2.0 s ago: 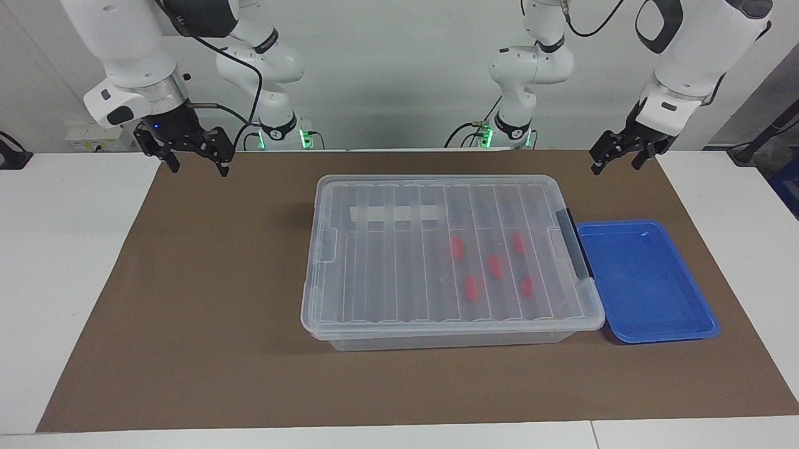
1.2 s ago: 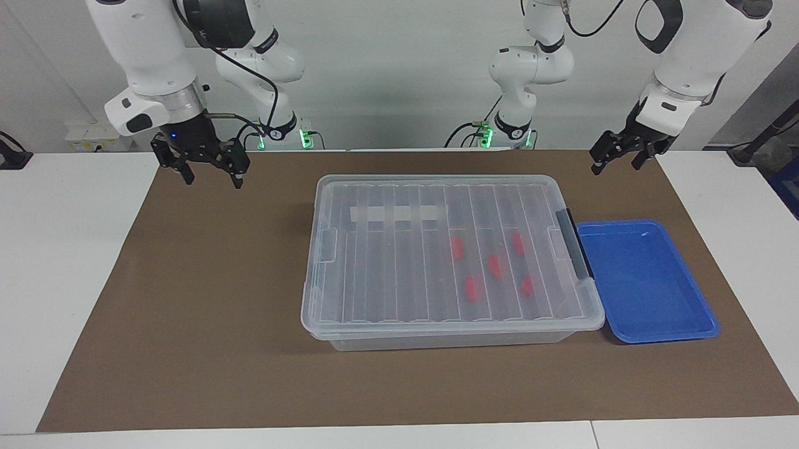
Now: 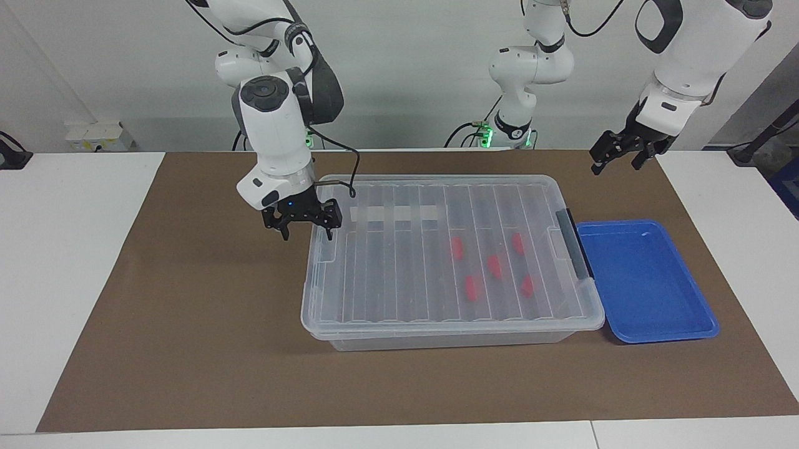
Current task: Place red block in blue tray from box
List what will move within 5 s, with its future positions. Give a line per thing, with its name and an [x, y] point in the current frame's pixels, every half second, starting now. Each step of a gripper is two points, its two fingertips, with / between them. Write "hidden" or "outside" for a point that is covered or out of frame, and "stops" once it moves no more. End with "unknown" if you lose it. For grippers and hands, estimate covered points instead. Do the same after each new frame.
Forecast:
clear plastic lid: [447, 252] [446, 252] [412, 253] [372, 253] [351, 253] [343, 253] stops
robot's left gripper: [598, 172]/[635, 166] [598, 172]/[635, 166] [598, 172]/[635, 166] [598, 172]/[635, 166] [595, 172]/[633, 166] [568, 180]/[601, 169] [510, 219]/[544, 209] [498, 250]/[531, 240] [488, 277]/[520, 269] [485, 277]/[516, 267] [483, 275]/[510, 266]
robot's right gripper: [288, 237]/[328, 237] [280, 239]/[320, 240] [248, 241]/[289, 239] [203, 245]/[245, 238] [186, 248]/[228, 238] [178, 249]/[221, 239] [173, 242]/[217, 233] [180, 215]/[224, 215] [192, 181]/[238, 184] [195, 171]/[240, 175] [188, 170]/[233, 176]

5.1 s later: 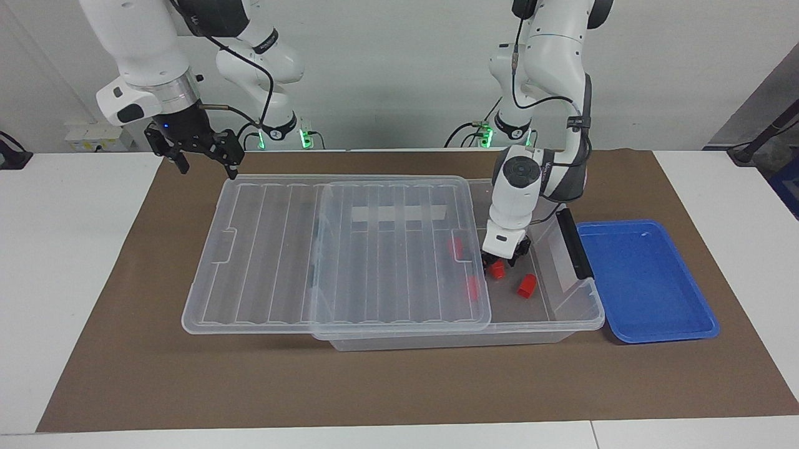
clear plastic lid: [342, 253] [342, 253] [342, 253] [342, 253] [342, 253] [342, 253] [343, 253] [357, 253] [392, 253] [417, 253] [433, 252]
red block: [496, 267] [502, 261] [529, 242] [599, 226] [656, 238] [644, 256] [630, 262] [623, 265] stops
robot's left gripper: [484, 275]/[510, 266] [493, 271]/[504, 266] [518, 242]/[530, 237] [591, 226]/[605, 223] [658, 241]/[672, 241] [634, 259]/[647, 259] [622, 266]/[634, 266] [616, 269]/[629, 269] [607, 267]/[636, 267] [612, 267]/[643, 267] [627, 240]/[666, 242]
robot's right gripper: [187, 170]/[232, 176] [186, 170]/[230, 176] [186, 170]/[230, 176] [181, 178]/[225, 183] [176, 205]/[202, 210] [173, 238]/[182, 239] [184, 252]/[194, 253] [209, 253]/[219, 253] [244, 251]/[254, 250] [270, 247]/[283, 246] [280, 245]/[292, 243]

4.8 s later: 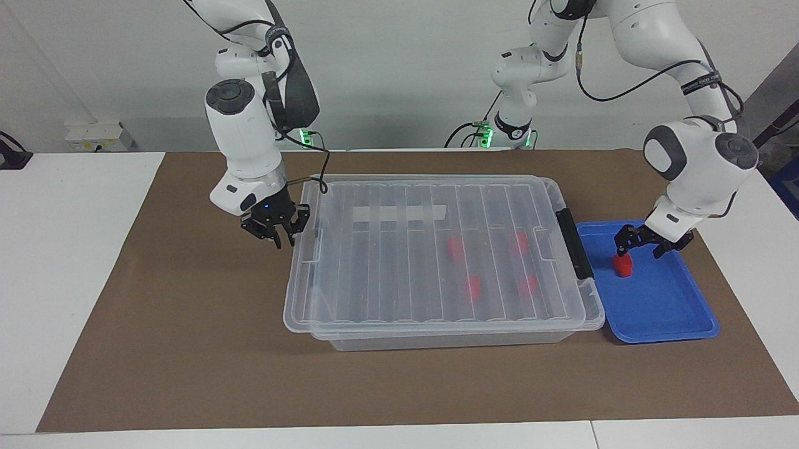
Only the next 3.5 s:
robot's left gripper: [623, 254]/[657, 255] [630, 217]/[672, 219] [622, 206]/[665, 208] [621, 177]/[666, 179] [607, 177]/[652, 181] stops
robot's right gripper: [280, 245]/[292, 243] [285, 244]/[298, 242] [287, 244]/[301, 241] [287, 244]/[302, 241] [290, 243]/[305, 240] [245, 232]/[280, 231] [193, 201]/[237, 204] [178, 173]/[223, 177]

